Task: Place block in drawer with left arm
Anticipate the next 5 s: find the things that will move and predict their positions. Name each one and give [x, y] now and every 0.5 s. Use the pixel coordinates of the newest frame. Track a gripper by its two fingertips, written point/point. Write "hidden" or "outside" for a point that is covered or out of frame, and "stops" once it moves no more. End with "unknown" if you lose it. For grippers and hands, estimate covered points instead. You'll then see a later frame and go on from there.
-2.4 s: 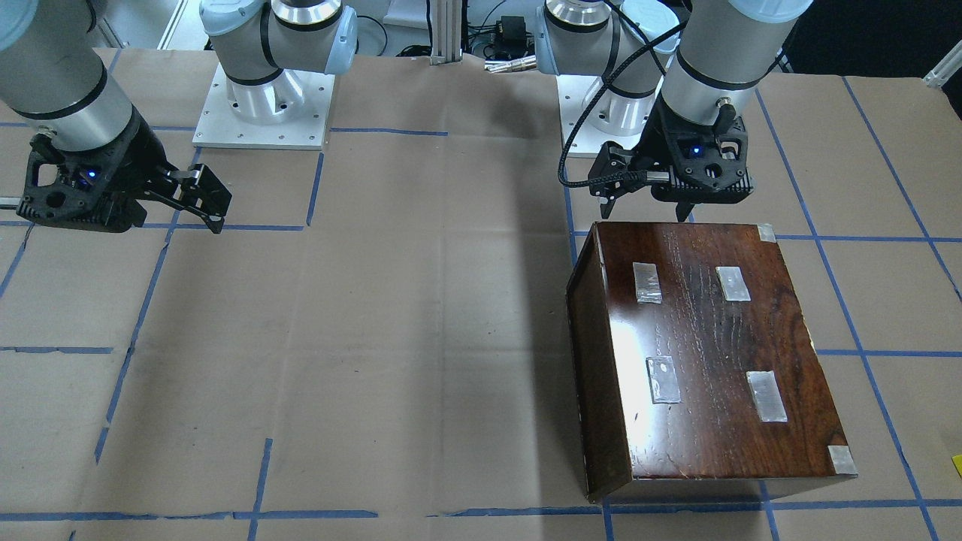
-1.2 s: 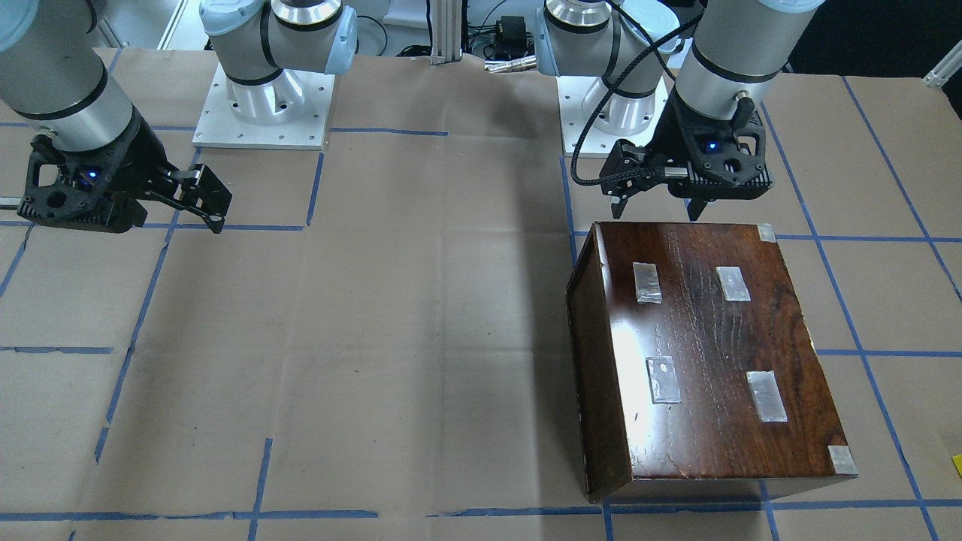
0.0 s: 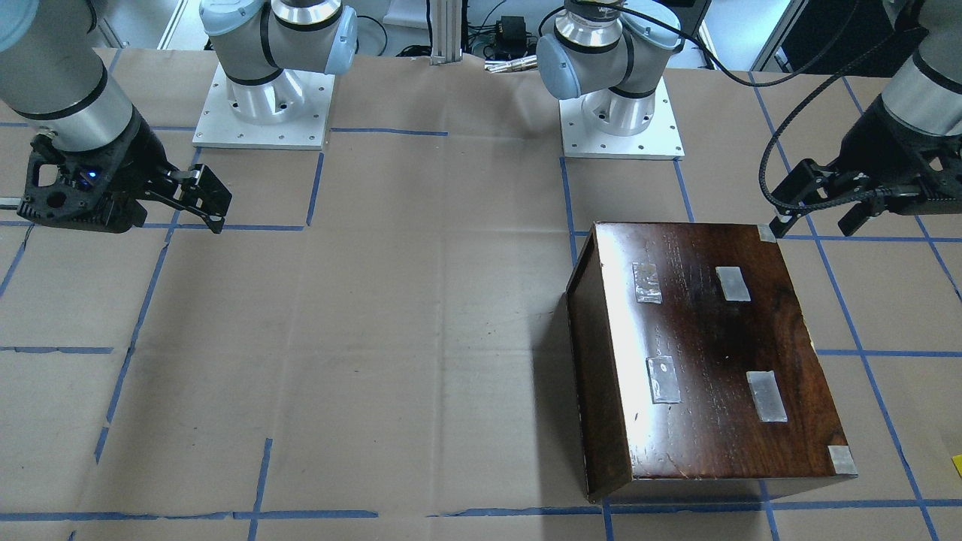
robot's left gripper: [840, 232]/[777, 234] [889, 253]/[827, 255] [901, 286]/[841, 286] [898, 302]/[841, 297] [890, 310]/[838, 302] [869, 324]/[822, 313] [856, 332]/[813, 322] [847, 341]/[806, 331] [842, 348]/[801, 340] [839, 352]/[799, 344] [843, 357]/[802, 349]

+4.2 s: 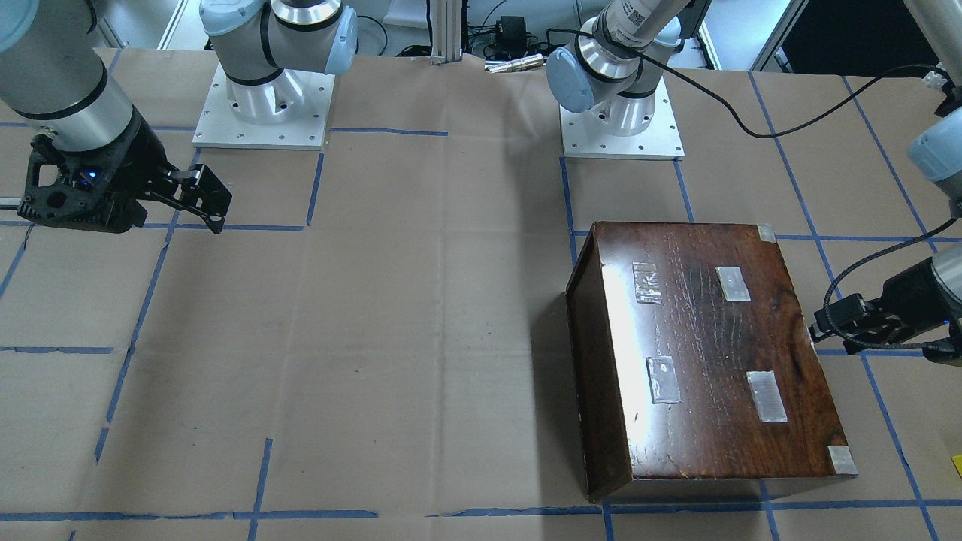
light wooden drawer: hidden hidden [761, 355] [767, 355] [776, 355] [785, 355] [793, 355] [800, 356] [806, 356] stops
robot's left gripper: [842, 349]/[801, 341] [840, 353]/[799, 346] [846, 359]/[804, 352] [867, 369]/[824, 362] [869, 369]/[826, 362] [873, 365]/[831, 360] [886, 359]/[844, 356] [899, 358]/[855, 355] [912, 359]/[867, 356] [908, 359]/[864, 356] [904, 361]/[860, 358]

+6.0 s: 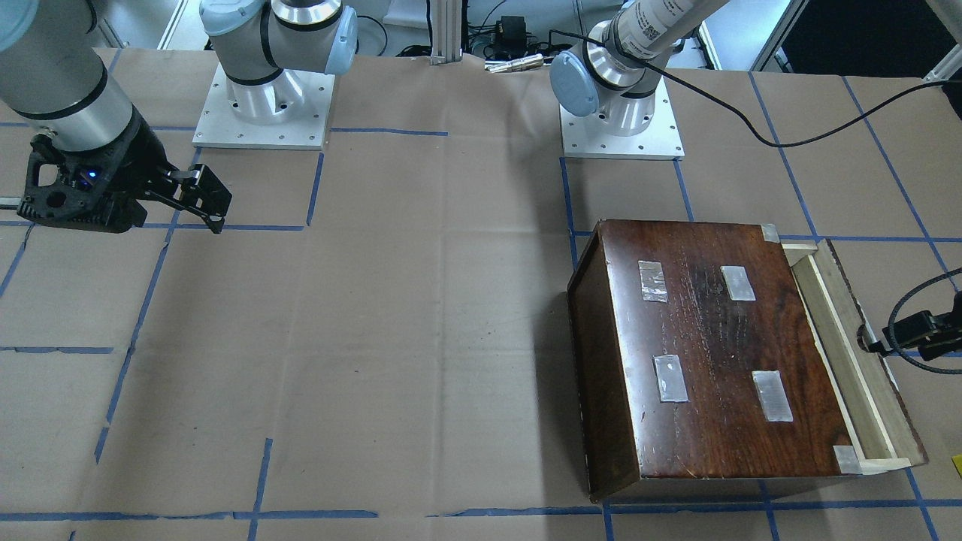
robot's left gripper: [917, 356]/[872, 354] [930, 348]/[886, 348] [934, 348]/[889, 348] outside/[914, 347] outside/[952, 343] outside outside outside outside outside outside/[960, 459]

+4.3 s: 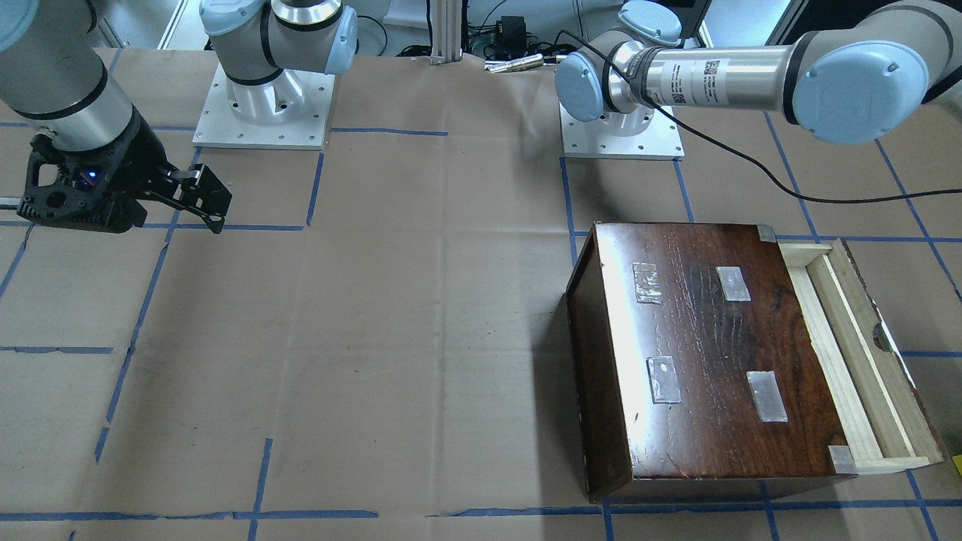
yellow block: [960, 466] hidden hidden hidden hidden hidden [924, 313] [885, 324] [849, 333] [839, 331] [829, 330]
robot's left gripper: outside outside outside outside outside outside outside/[954, 311] [892, 322]/[859, 322] [857, 335]/[825, 336] [851, 337]/[819, 338] [894, 322]/[835, 324]

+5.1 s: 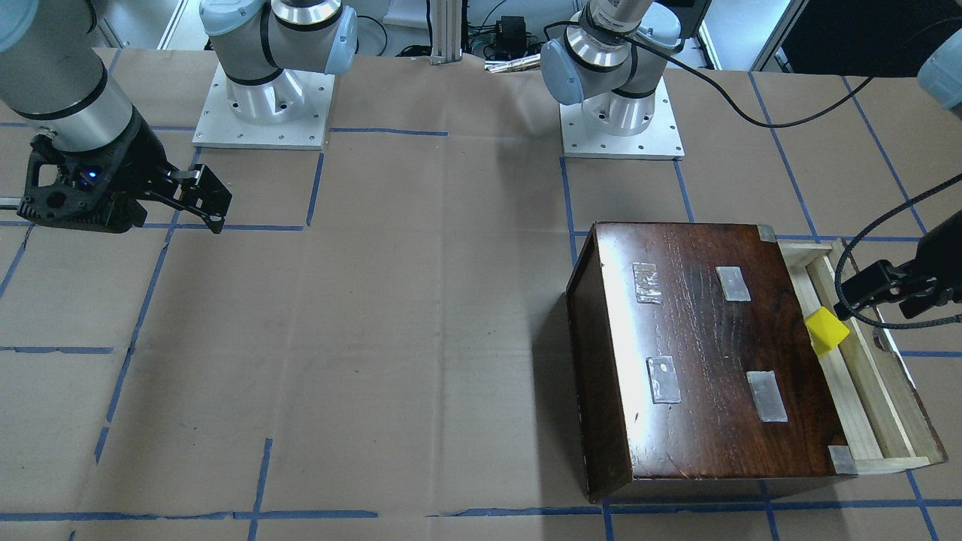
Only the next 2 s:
robot's left gripper: [899, 313]/[838, 315] [878, 263]/[817, 270] [787, 212]/[726, 222] [713, 187]/[650, 193] [677, 191]/[613, 195]

